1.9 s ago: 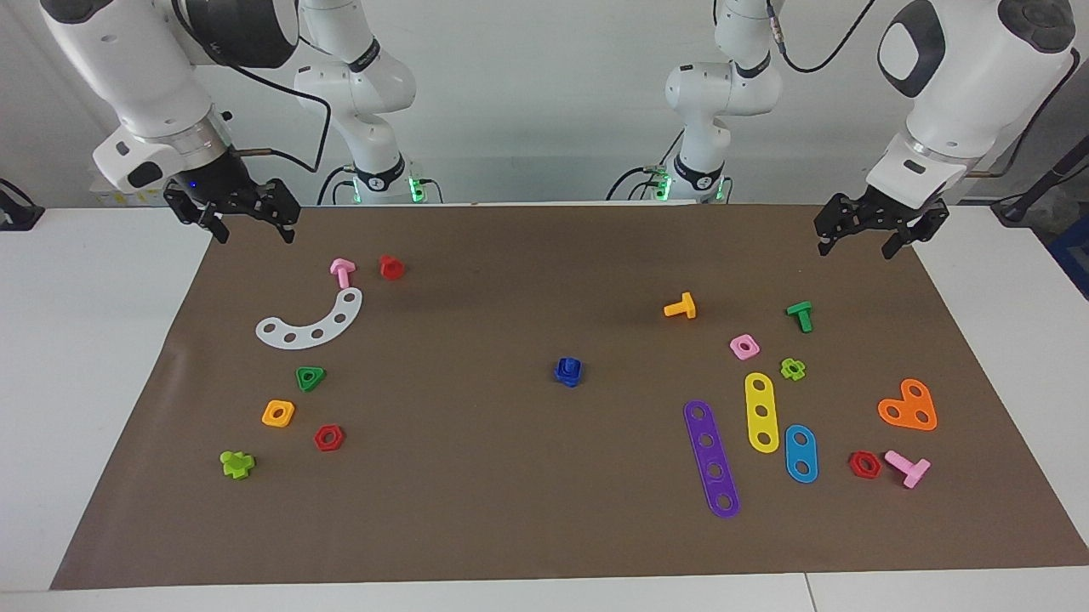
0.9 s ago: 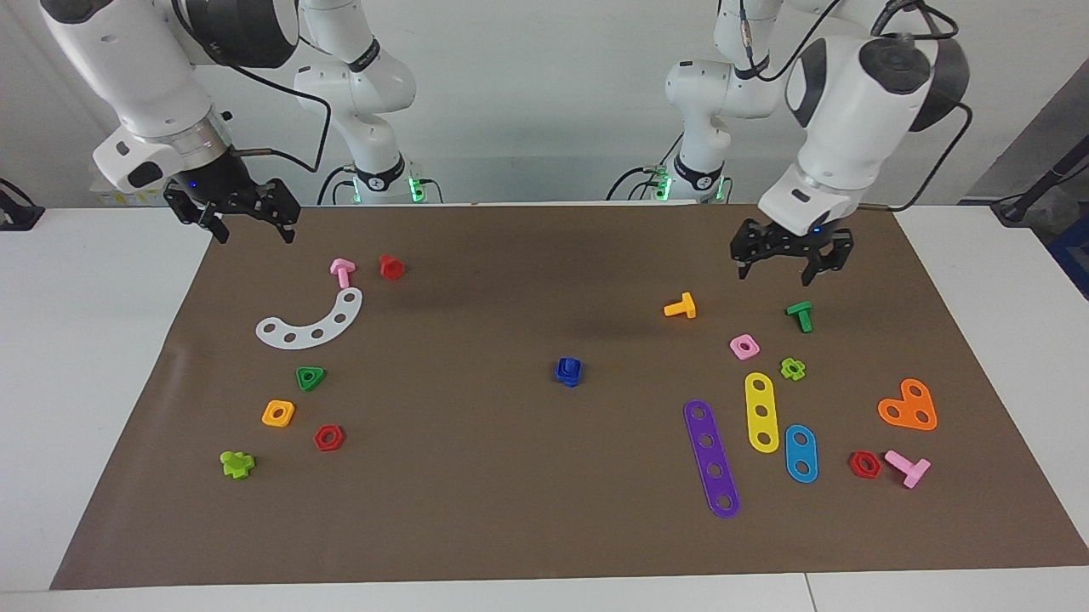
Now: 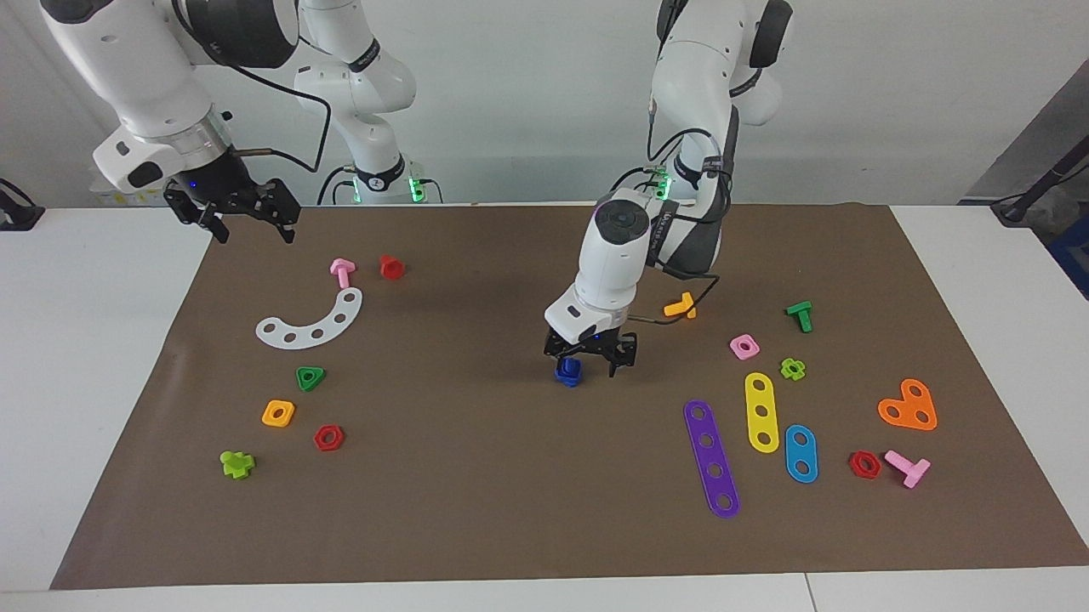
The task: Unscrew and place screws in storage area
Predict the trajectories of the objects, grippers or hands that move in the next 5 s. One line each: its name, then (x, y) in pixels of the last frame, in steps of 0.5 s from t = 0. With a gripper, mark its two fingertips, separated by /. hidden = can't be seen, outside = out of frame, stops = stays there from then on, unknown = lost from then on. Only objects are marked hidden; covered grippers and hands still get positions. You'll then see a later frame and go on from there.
blue square nut: (568, 367) (568, 367) (568, 367) (568, 367) (569, 367) (580, 369) (609, 374) (632, 375) (687, 374) stops
robot's left gripper: (561, 366)/(610, 372) (548, 362)/(592, 370) (547, 363)/(586, 371) (551, 366)/(584, 373) (556, 368)/(579, 373) (558, 365)/(581, 370) (574, 364)/(599, 367) (661, 384)/(686, 387) (676, 371)/(699, 375) (673, 366)/(710, 374) (708, 335)/(758, 344)
robot's right gripper: (225, 237)/(286, 237) (225, 237)/(286, 237) (225, 237)/(286, 237) (225, 237)/(286, 237) (225, 237)/(286, 237) (225, 237)/(286, 237) (225, 237)/(286, 237) (225, 237)/(286, 237) (224, 237)/(285, 237) (232, 245)/(295, 244) (341, 289)/(402, 288)

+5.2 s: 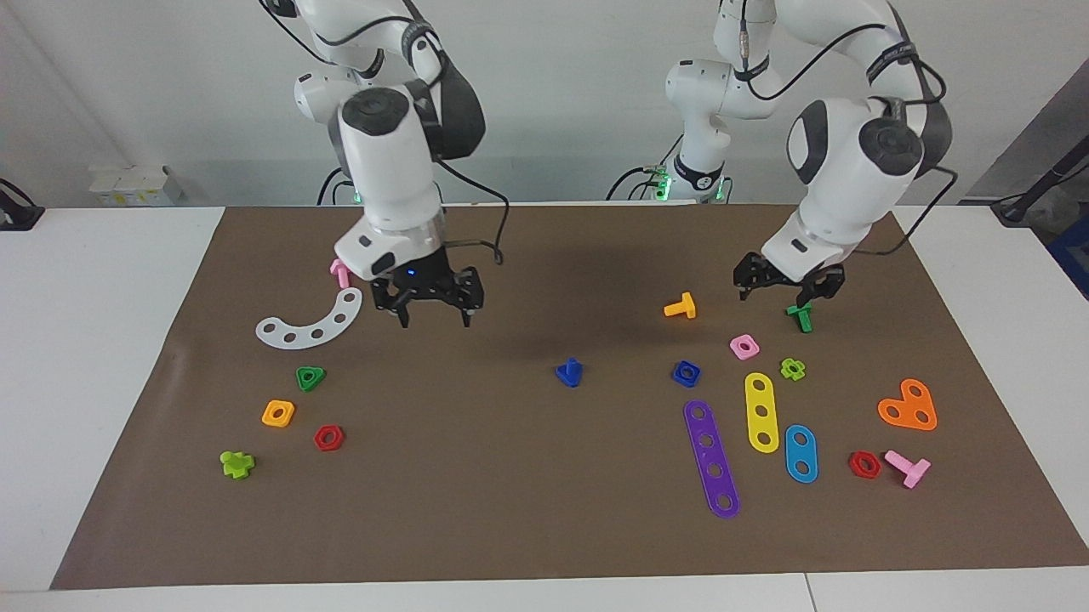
blue triangle-head screw: (568, 372) (568, 372) (568, 372) (568, 372) (568, 372) (568, 372) (542, 367) (412, 365) (349, 367) stops
robot's left gripper: (745, 297)/(797, 304) (845, 240)/(900, 242) (858, 238)/(912, 237) (840, 240)/(895, 239) stops
robot's right gripper: (409, 324)/(466, 323) (515, 348)/(566, 344) (554, 367)/(598, 363) (558, 370)/(584, 367) (560, 372)/(584, 370) (563, 372)/(579, 370) (549, 367)/(559, 366) (373, 355)/(383, 355) (339, 365)/(348, 364) (344, 367)/(354, 367) (333, 368)/(365, 367)

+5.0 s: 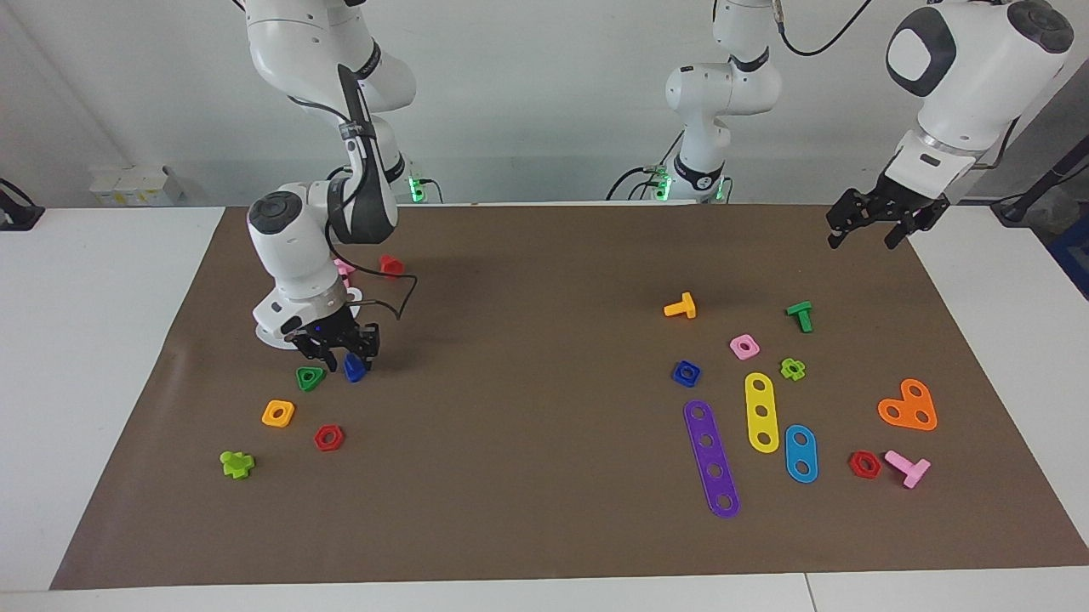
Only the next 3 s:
robot's right gripper: (335, 369)/(365, 367) (249, 304)/(306, 305) (208, 222)/(271, 226) (219, 227)/(280, 232) stops

